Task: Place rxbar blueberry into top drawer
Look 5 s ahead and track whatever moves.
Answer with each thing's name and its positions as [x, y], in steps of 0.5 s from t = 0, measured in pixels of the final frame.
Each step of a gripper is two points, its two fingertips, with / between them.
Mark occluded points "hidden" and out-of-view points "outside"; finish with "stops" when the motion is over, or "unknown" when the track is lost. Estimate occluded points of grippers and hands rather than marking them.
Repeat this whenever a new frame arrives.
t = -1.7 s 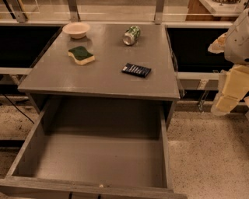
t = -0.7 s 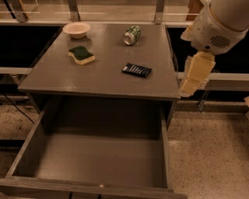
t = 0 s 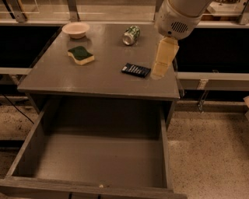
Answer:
robot gripper: [156, 78]/[156, 26] [152, 82]/[153, 31] [147, 86]/[150, 35] [143, 83]/[146, 37] [139, 81]/[143, 39] [139, 81]/[143, 43] [138, 81]/[142, 45] [137, 84]/[141, 50] [137, 87]/[141, 53] [137, 86]/[141, 58] [137, 85]/[141, 62]

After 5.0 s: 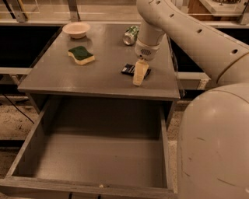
dark blue rxbar snack bar: [136, 71] [136, 71] [136, 72] [135, 74] [137, 73] [138, 73] [144, 69] [154, 62] [168, 63] [176, 66] [171, 67]
robot gripper: [137, 85]/[141, 62] [137, 87]/[141, 57] [137, 84]/[140, 62] [138, 80]/[140, 69] [139, 80]/[142, 69] [141, 79]/[143, 69] [147, 75]/[149, 64] [157, 70]/[161, 58] [171, 73]/[175, 58] [177, 78]/[183, 61] [173, 79]/[179, 63]

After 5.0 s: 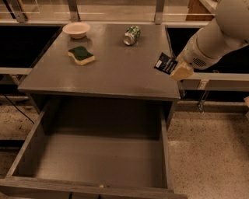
dark blue rxbar snack bar: [171, 67] [167, 67] [162, 66] [160, 78] [157, 90] [155, 96] [153, 105] [148, 118] [141, 128] [133, 135] [125, 141]
robot gripper: [173, 79]/[179, 63] [169, 79]/[174, 62] [165, 79]/[170, 62] [162, 90]/[168, 74] [159, 102]/[165, 86] [157, 108]/[163, 91] [154, 117]/[160, 100] [150, 130]/[156, 113] [143, 140]/[149, 123] [135, 146]/[141, 129] [128, 152]/[133, 136]

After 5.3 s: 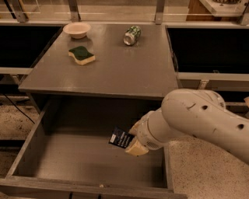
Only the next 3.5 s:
dark blue rxbar snack bar: [125, 141] [119, 144] [113, 147] [111, 151] [109, 154] [108, 158] [107, 160] [107, 162]
robot gripper: [127, 152]/[133, 136] [122, 155]/[127, 139] [116, 157]/[120, 142] [113, 160]/[118, 146] [111, 164]/[116, 150] [110, 167]/[115, 154] [110, 169]/[114, 155] [109, 171]/[115, 154]

